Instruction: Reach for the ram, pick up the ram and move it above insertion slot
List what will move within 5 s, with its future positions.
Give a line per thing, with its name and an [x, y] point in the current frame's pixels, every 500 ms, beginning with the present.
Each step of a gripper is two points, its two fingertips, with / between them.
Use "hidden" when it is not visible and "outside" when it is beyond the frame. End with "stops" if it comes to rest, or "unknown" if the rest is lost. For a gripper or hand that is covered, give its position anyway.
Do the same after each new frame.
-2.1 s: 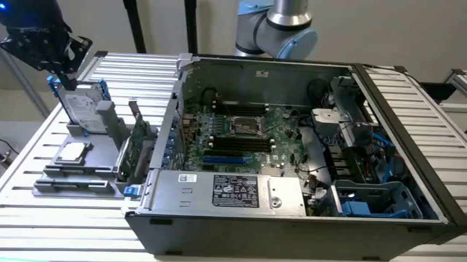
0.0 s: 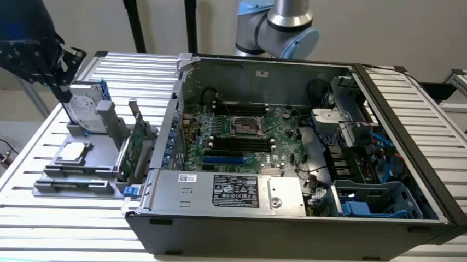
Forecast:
gripper: [68, 98]/[68, 98] [63, 108]/[63, 108] [58, 119]/[57, 119] [55, 128]/[54, 128] [55, 130]/[55, 130] [55, 130]/[55, 130] [55, 131]/[55, 131] [55, 132]/[55, 132] stops

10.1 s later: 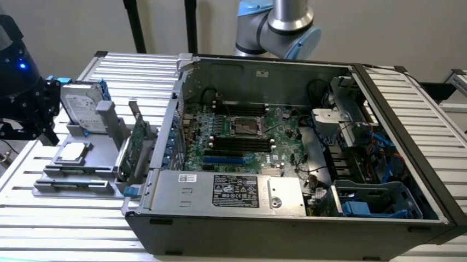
gripper: [53, 143]/[52, 143] [54, 141]/[50, 145] [58, 139]/[48, 151] [60, 143]/[50, 155] [61, 146]/[52, 158] [63, 150]/[53, 162] [64, 153]/[55, 165] [65, 157]/[56, 169] [65, 161]/[57, 173] [64, 165]/[56, 177] [64, 167]/[56, 179]

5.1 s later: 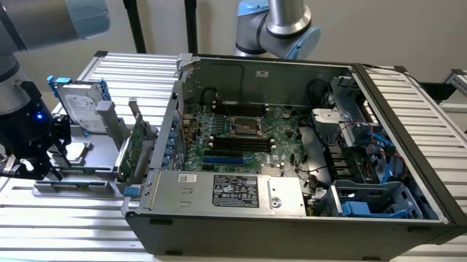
gripper: [65, 168]/[56, 180] [65, 170]/[57, 182] [66, 172]/[59, 184] [67, 173]/[60, 185] [68, 174]/[61, 186] [69, 175]/[62, 187] [70, 175]/[63, 187] [71, 176]/[64, 188] stops

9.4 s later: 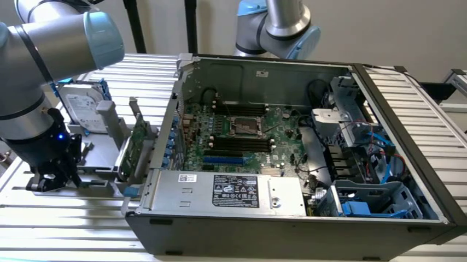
green RAM stick: [73, 184] [73, 184] [72, 183] [71, 182] [69, 179] [67, 176] [64, 171] [63, 165] [65, 159] [66, 151] [68, 144]
gripper: [74, 185]/[73, 186] [74, 185]/[73, 186] [74, 184]/[73, 185] [73, 182]/[72, 183] [71, 180]/[71, 181] [70, 176]/[69, 177] [67, 171]/[66, 172] [65, 164]/[64, 165] [66, 157]/[65, 158] [67, 150]/[66, 151] [68, 143]/[68, 144]

